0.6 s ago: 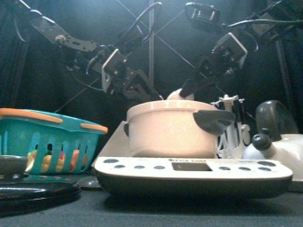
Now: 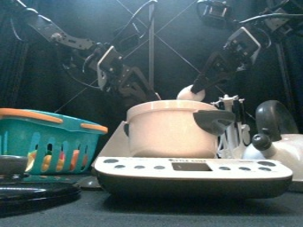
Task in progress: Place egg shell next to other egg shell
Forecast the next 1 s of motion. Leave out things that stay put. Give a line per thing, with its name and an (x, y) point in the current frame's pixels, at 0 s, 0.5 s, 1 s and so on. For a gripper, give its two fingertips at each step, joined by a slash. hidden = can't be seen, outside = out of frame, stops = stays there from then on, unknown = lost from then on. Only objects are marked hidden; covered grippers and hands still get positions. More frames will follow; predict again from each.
brown egg shell: (150, 104) (188, 82) (257, 87)
white egg shell: (191, 95) (205, 94) (211, 98)
robot's left gripper: (158, 103)/(160, 96) (190, 82)/(191, 67) (252, 84)/(265, 65)
robot's right gripper: (196, 86)/(195, 90) (209, 84)/(209, 88) (215, 87)/(215, 92)

